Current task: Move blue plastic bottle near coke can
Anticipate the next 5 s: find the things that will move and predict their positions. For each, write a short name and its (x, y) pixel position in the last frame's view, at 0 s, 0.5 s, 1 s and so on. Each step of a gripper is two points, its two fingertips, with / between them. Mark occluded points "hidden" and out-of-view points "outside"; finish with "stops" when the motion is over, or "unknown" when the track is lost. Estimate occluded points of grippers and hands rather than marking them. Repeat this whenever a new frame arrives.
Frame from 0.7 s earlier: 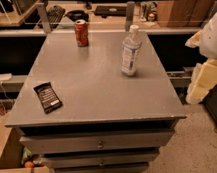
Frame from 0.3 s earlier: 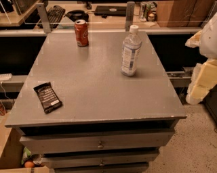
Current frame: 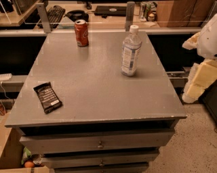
clear plastic bottle with blue label: (131, 52) (131, 52) (131, 52) (131, 52) (131, 52) (132, 51) (133, 49) (134, 47) (126, 39) (112, 29) (101, 25)
robot gripper with yellow fingers: (186, 100)/(183, 46) (158, 82)/(163, 41) (137, 68)/(148, 36) (126, 65)/(139, 37) (121, 60)/(131, 40) (120, 55)/(127, 41) (122, 50)/(129, 39) (123, 47)/(129, 37) (116, 40)/(122, 31) (103, 30)/(109, 22) (92, 26)/(98, 19)

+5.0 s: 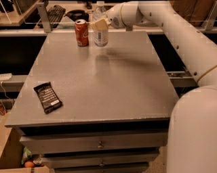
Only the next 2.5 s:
clear plastic bottle with blue label: (101, 25) (95, 27) (93, 28) (93, 29) stops
robot gripper with yellow fingers: (92, 26)/(98, 19) (86, 27)/(92, 20) (84, 29)/(91, 20) (83, 31)/(91, 19) (86, 33)/(96, 18) (91, 35)/(103, 16)

